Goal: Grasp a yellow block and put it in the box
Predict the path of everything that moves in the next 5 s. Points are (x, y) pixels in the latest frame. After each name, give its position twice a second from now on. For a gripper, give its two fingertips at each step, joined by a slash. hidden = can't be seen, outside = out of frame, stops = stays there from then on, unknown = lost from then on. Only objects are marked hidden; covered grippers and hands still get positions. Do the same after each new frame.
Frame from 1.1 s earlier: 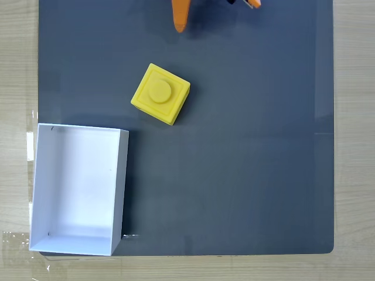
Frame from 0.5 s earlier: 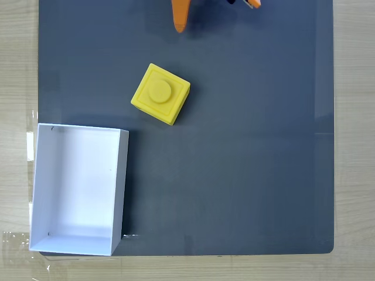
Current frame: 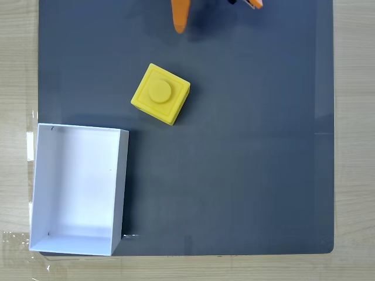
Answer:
yellow block: (161, 94) (161, 94) (161, 94) (161, 94) (161, 94) (159, 94) (171, 135) (111, 190) (34, 194) (62, 192) (68, 195)
gripper: (183, 30)/(184, 32) (179, 52)/(179, 55) (159, 43)/(186, 73) (137, 72)/(189, 105) (146, 84)/(193, 113) (148, 85)/(171, 98) (193, 117)/(221, 134) (79, 173)/(77, 207) (48, 171)/(39, 198) (70, 177)/(62, 212) (74, 179)/(68, 217)

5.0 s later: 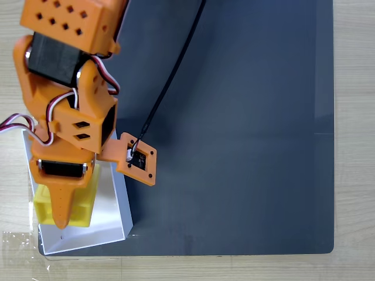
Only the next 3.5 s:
yellow block: (68, 195) (99, 212) stops
gripper: (74, 179)/(68, 217) (83, 179)/(78, 218) (57, 183)/(45, 228) (138, 5)/(138, 6) (173, 25)/(173, 25) stops

